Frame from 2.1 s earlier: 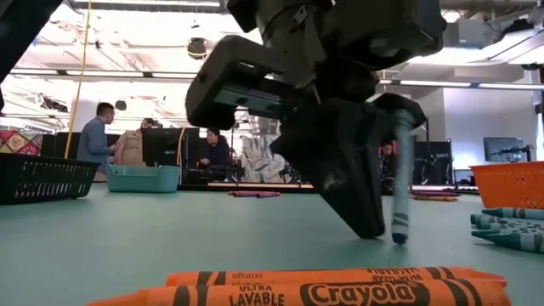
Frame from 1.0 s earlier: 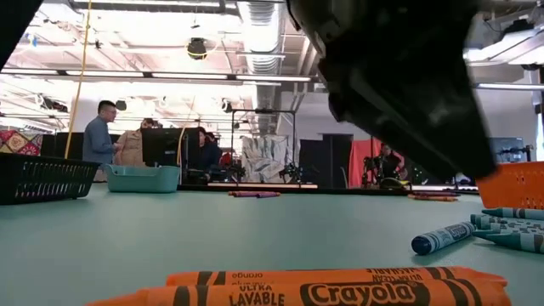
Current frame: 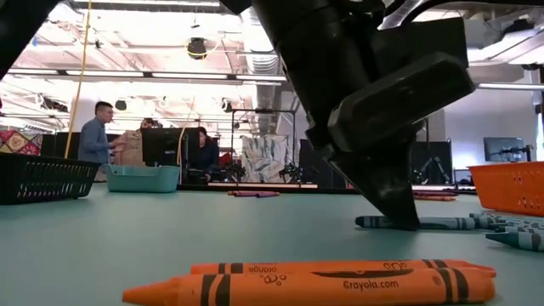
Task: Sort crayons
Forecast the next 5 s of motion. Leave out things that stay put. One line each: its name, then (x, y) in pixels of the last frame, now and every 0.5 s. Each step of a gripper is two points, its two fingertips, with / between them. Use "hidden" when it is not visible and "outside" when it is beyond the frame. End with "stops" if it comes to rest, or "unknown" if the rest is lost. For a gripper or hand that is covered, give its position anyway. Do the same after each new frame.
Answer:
blue crayon: (416, 223) (338, 184) (243, 152) (161, 130) (137, 148) (135, 165) (136, 167) hidden hidden hidden hidden
robot's left gripper: (372, 243)/(373, 244) (321, 178)/(321, 178) (233, 133)/(233, 133) (155, 129)/(155, 129) (134, 147)/(134, 147) (129, 164)/(129, 164) (139, 160)/(138, 165) (147, 144)/(148, 150) (163, 110)/(165, 114) (169, 102)/(171, 106) (175, 94)/(175, 97)
robot's right gripper: outside outside outside outside outside outside outside outside outside outside (529, 225)/(524, 217)

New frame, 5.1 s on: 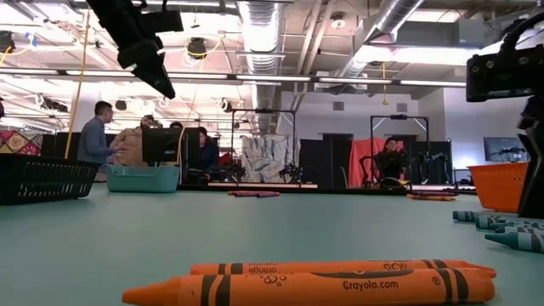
teal crayon: (498, 218) (489, 202) (479, 186) (401, 63) hidden hidden hidden hidden hidden hidden hidden
robot's left gripper: (176, 93)/(176, 96) (175, 85)/(172, 86) (200, 27)/(195, 21) outside outside outside outside outside outside (233, 104)/(233, 105) (184, 138)/(184, 139)
robot's right gripper: (531, 241)/(525, 231) (518, 227)/(518, 226) (470, 178)/(470, 178) (372, 48)/(372, 48) outside outside outside outside outside (351, 47)/(360, 41) (393, 89)/(401, 81)

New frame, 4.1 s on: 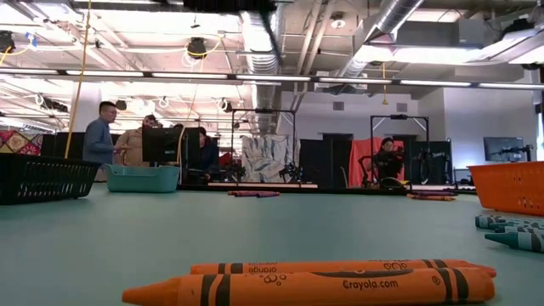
teal crayon: hidden hidden hidden (144, 152) (143, 171) hidden hidden hidden hidden hidden hidden
robot's left gripper: (274, 11)/(274, 11) (222, 117)/(222, 118) (177, 140)/(177, 141) (154, 152)/(154, 152) (153, 173)/(150, 176) (161, 157)/(158, 163) (181, 138)/(179, 143) (205, 124)/(201, 127) (212, 108)/(205, 110) (211, 98)/(204, 99) (194, 80)/(181, 78)
robot's right gripper: outside (362, 61)/(371, 55) (398, 90)/(406, 82) (409, 96)/(416, 89) (421, 103)/(428, 96) (475, 137)/(475, 128) (541, 159)/(533, 151) outside outside outside outside

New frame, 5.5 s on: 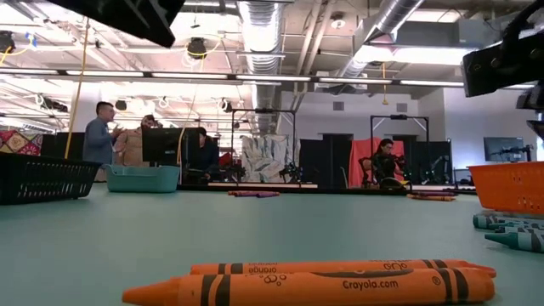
teal crayon: (520, 216) (498, 190) (402, 125) (310, 40) hidden hidden hidden hidden (224, 76) (207, 110) (177, 141)
robot's left gripper: (171, 40)/(149, 32) (165, 62)/(142, 54) (191, 24)/(177, 13) (205, 18)/(193, 8) outside outside outside outside (225, 0)/(225, 0) (219, 128)/(219, 128) (180, 137)/(180, 137)
robot's right gripper: outside (511, 191)/(510, 190) (395, 123)/(395, 123) (308, 41)/(308, 41) outside outside outside outside (224, 13)/(241, 20) (303, 84)/(315, 79) (388, 113)/(394, 102)

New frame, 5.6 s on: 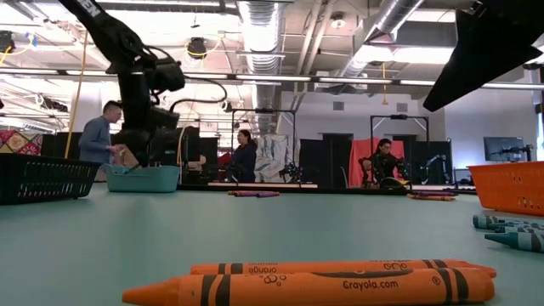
purple crayon: (268, 195) (268, 195) (268, 195) (268, 195) (268, 195) (271, 195) (282, 196) (294, 197) (303, 197) stops
robot's left gripper: (147, 164)/(146, 165) (142, 165)/(140, 169) (196, 142)/(197, 144) (243, 169)/(246, 170) (245, 192)/(249, 194) (239, 196)/(240, 196) (236, 198)/(236, 198) (239, 177)/(239, 177) (200, 104)/(200, 104) (187, 101)/(187, 101) (237, 175)/(238, 177)
robot's right gripper: (427, 106)/(431, 96) (430, 105)/(434, 95) (434, 104)/(439, 94) (449, 98)/(452, 89) (465, 92)/(468, 84) (464, 91)/(467, 84) (464, 91)/(467, 84) (448, 98)/(453, 90) (440, 155)/(442, 141) (414, 166)/(417, 150) (422, 175)/(425, 160)

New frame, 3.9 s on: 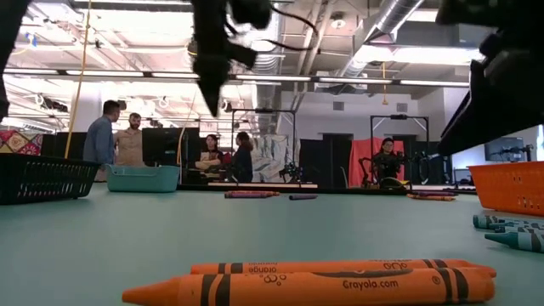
purple crayon: (247, 196) (247, 196) (247, 196) (247, 196) (247, 195) (234, 182) (186, 133) (133, 93) (73, 127) (45, 151) hidden
robot's left gripper: (218, 118)/(218, 118) (174, 87)/(174, 87) (234, 165)/(235, 168) (246, 197)/(248, 199) (247, 203)/(247, 203) (247, 180)/(247, 180) (194, 134)/(194, 134) (135, 94)/(135, 94) (71, 133)/(71, 133) (39, 158)/(39, 158) (39, 158)/(40, 160)
robot's right gripper: (439, 151)/(442, 137) (419, 164)/(422, 148) (418, 175)/(422, 160) (425, 174)/(428, 159) (424, 174)/(428, 159) (425, 174)/(428, 159) (420, 170)/(424, 154) (401, 159)/(404, 142) (384, 153)/(387, 136) (371, 151)/(374, 133) (350, 174)/(349, 157)

